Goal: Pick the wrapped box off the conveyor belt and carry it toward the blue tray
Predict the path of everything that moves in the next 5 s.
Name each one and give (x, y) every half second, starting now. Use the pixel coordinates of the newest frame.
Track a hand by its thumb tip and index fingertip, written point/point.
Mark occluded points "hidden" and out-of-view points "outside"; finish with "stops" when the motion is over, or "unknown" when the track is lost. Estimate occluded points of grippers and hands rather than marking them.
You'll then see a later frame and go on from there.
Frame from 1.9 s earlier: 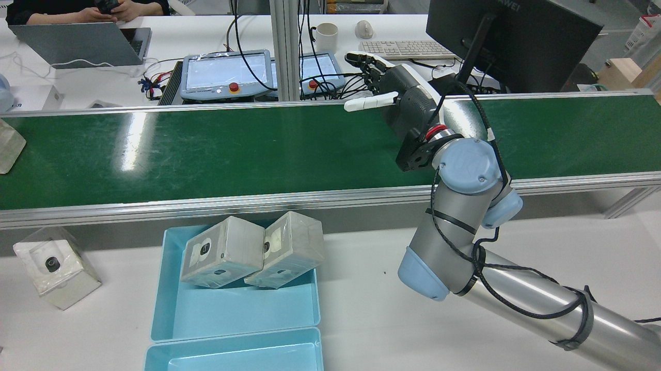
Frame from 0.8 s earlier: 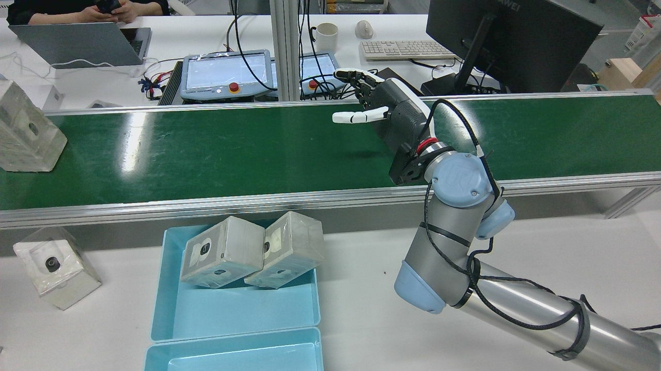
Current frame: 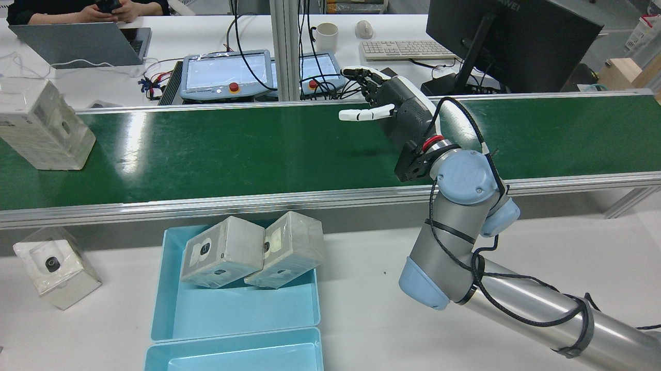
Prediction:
white plastic-wrapped box: (42, 125) (59, 124) (79, 122) (99, 121) (121, 120) (142, 119) (161, 118) (181, 117) (202, 117) (222, 116) (242, 115)
five-fingered robot hand: (340, 115)/(342, 71) (342, 116)/(344, 73) (343, 117)/(345, 74) (346, 120)/(348, 78) (348, 124)/(350, 83) (348, 126)/(351, 87) (349, 128)/(352, 89) (348, 127)/(350, 85) (342, 126)/(342, 81) (337, 128)/(338, 82) (334, 129)/(336, 82)
human hand on the left: (104, 9)/(117, 18) (102, 7)/(114, 15) (102, 7)/(114, 15) (102, 7)/(114, 15) (99, 7)/(109, 14) (95, 7)/(104, 14) (95, 5)/(106, 12) (95, 1)/(101, 4) outside outside outside

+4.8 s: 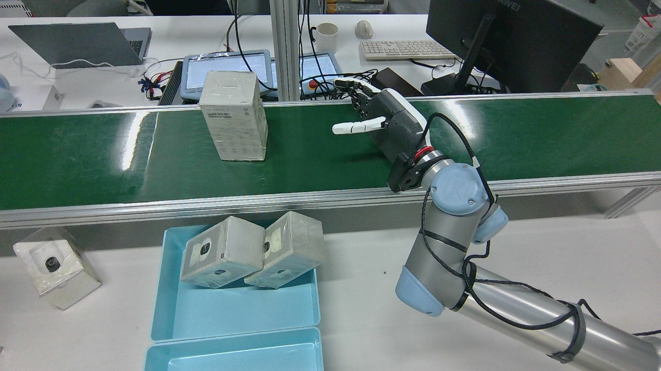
white plastic-wrapped box: (234, 115) (253, 115) (273, 114) (292, 114) (313, 113) (331, 112) (339, 110) (318, 106) (287, 99) (253, 108) (219, 128)
five-fingered robot hand: (334, 129)/(336, 82) (334, 128)/(336, 82) (334, 128)/(336, 81) (334, 129)/(336, 82) (333, 129)/(335, 84) (332, 130)/(336, 86) (330, 130)/(335, 85) (321, 135)/(320, 72) (298, 133)/(289, 58) (270, 144)/(254, 62) (240, 166)/(219, 77)
human hand on the left: outside outside (116, 16)/(112, 22) (136, 45)/(141, 54) (141, 53)/(149, 62) (150, 52)/(154, 62) (168, 49)/(163, 60) outside outside outside outside

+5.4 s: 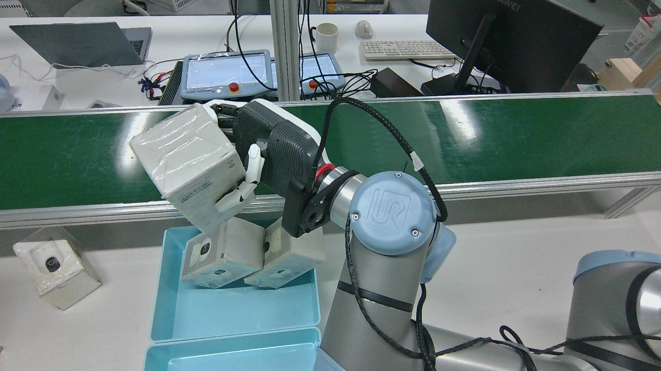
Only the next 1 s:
white plastic-wrapped box: (190, 166) (172, 204) (148, 227)
five-fingered robot hand: (217, 206)/(192, 112) (202, 242)/(178, 147) (175, 261)/(143, 158)

